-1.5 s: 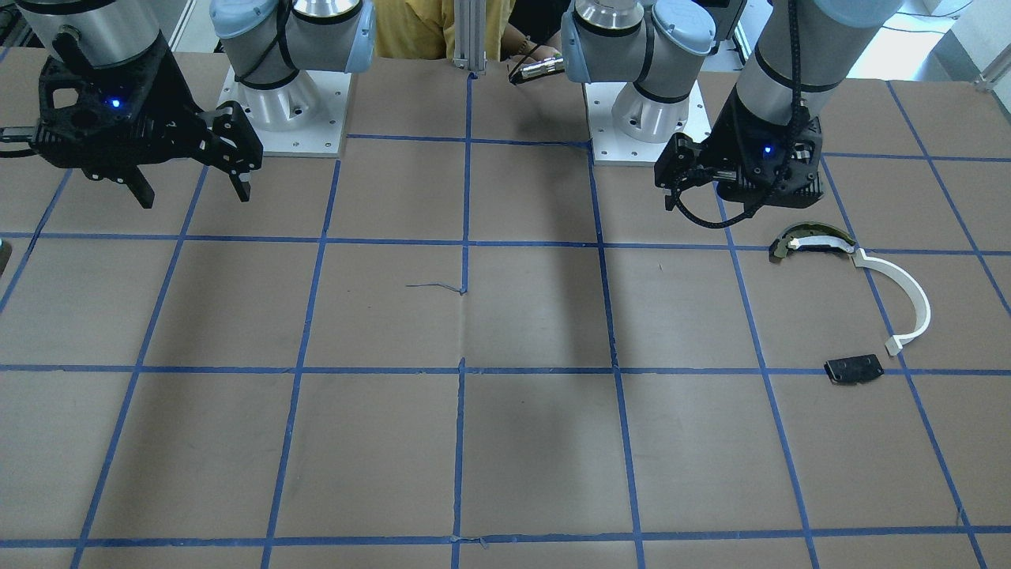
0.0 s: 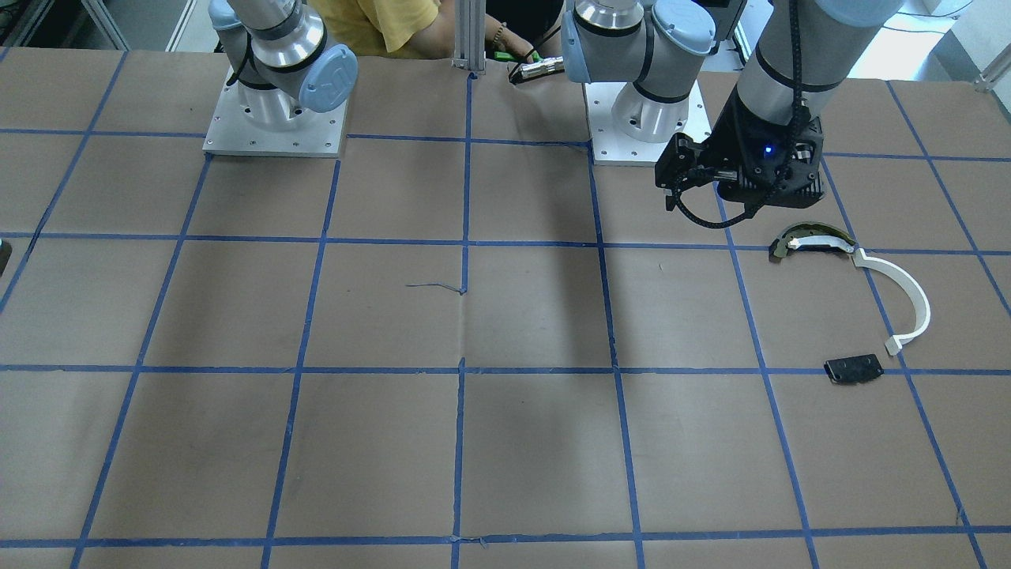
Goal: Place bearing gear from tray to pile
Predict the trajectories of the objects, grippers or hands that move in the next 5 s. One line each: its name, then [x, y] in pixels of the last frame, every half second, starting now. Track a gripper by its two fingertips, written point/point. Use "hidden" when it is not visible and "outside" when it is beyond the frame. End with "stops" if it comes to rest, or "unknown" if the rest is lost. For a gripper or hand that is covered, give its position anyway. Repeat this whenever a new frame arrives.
robot's right gripper: outside outside outside outside outside outside outside outside [9, 351]/outside [294, 357]/[278, 355] [480, 323]/[465, 323]

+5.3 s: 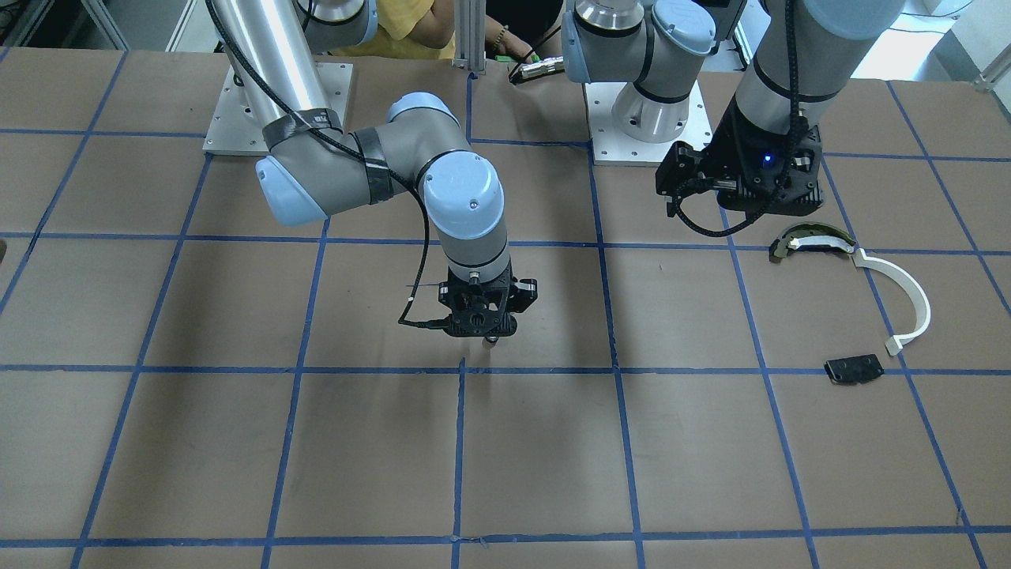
robot's left gripper: [742, 220]/[671, 213] [729, 239]/[660, 233] [652, 296]/[586, 282] [556, 335]/[499, 316] [511, 353]/[462, 332] [508, 354]/[462, 333] [502, 347]/[473, 334] [499, 342]/[478, 333] [504, 348]/[491, 342] [685, 367]/[669, 363] [858, 336]/[842, 334]
robot's right gripper: [502, 318]/[484, 318] [484, 340]/[430, 343] [269, 355]/[200, 354] [16, 324]/outside outside outside outside outside outside outside outside

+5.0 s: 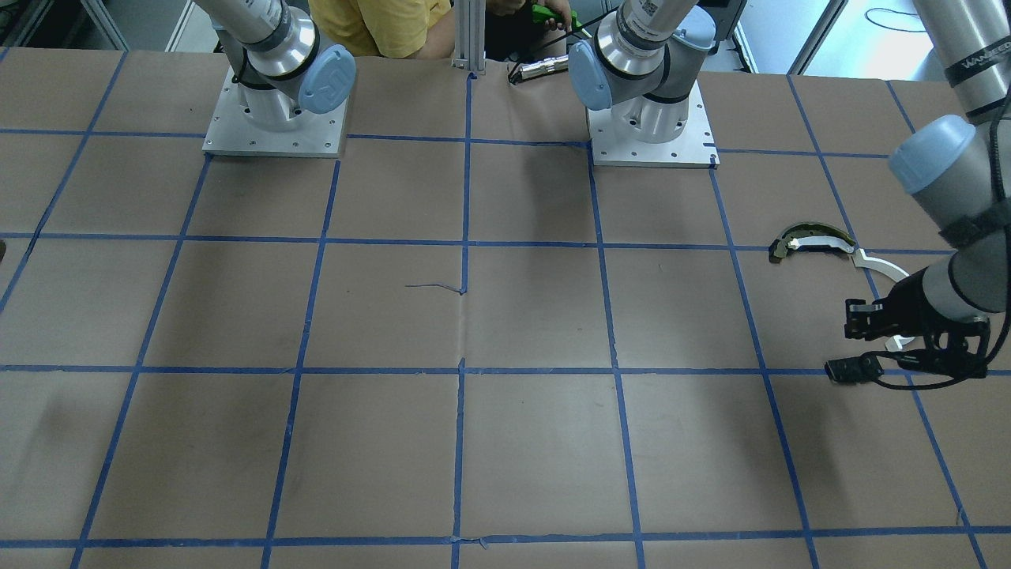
robot's left gripper: [860, 335]/[845, 333] [872, 316]/[858, 315] [868, 316]/[855, 315] [873, 315]/[852, 313] [894, 318]/[843, 314] [832, 361]/[770, 349] [675, 361]/[614, 339] [570, 336]/[516, 312] [543, 335]/[494, 311] [536, 337]/[491, 315] [528, 333]/[499, 319]
robot's right gripper: outside [207, 385]/[190, 381] [471, 337]/[456, 335] [510, 319]/[495, 317] [482, 336]/[429, 333] [322, 294]/[248, 292] [261, 176]/[173, 174] [261, 167]/[174, 171] [245, 175]/[157, 175] [243, 189]/[154, 190] [253, 187]/[165, 192]

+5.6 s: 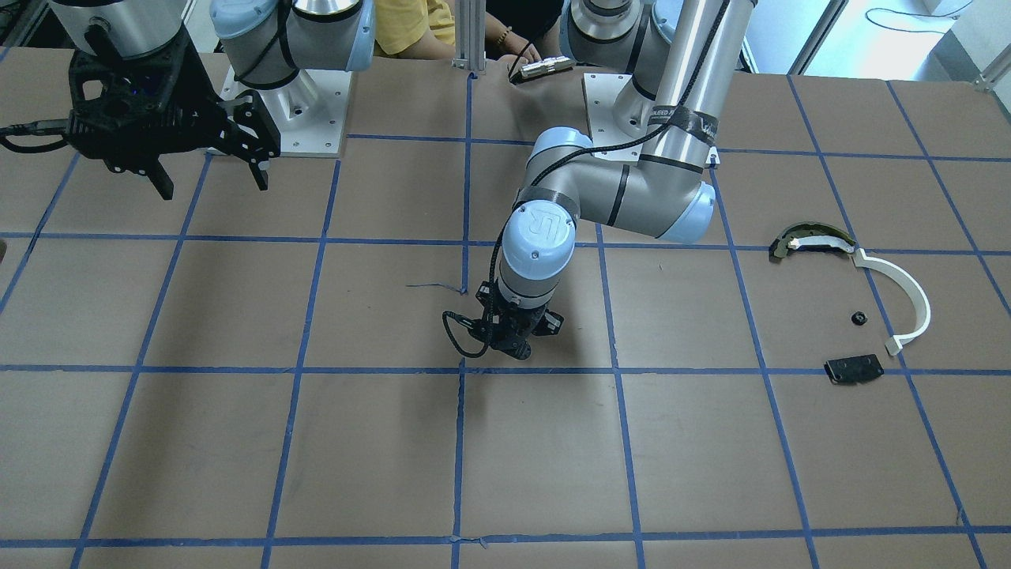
robot's left gripper: [519, 330]/[507, 324] [576, 345]/[562, 341] [801, 351]/[785, 349] [879, 327]/[865, 326] [859, 321]/[846, 321] [855, 319]/[843, 318] [858, 315]/[846, 315] [877, 313]/[834, 312] [892, 318]/[839, 314] [880, 300]/[813, 292] [813, 231]/[740, 224]

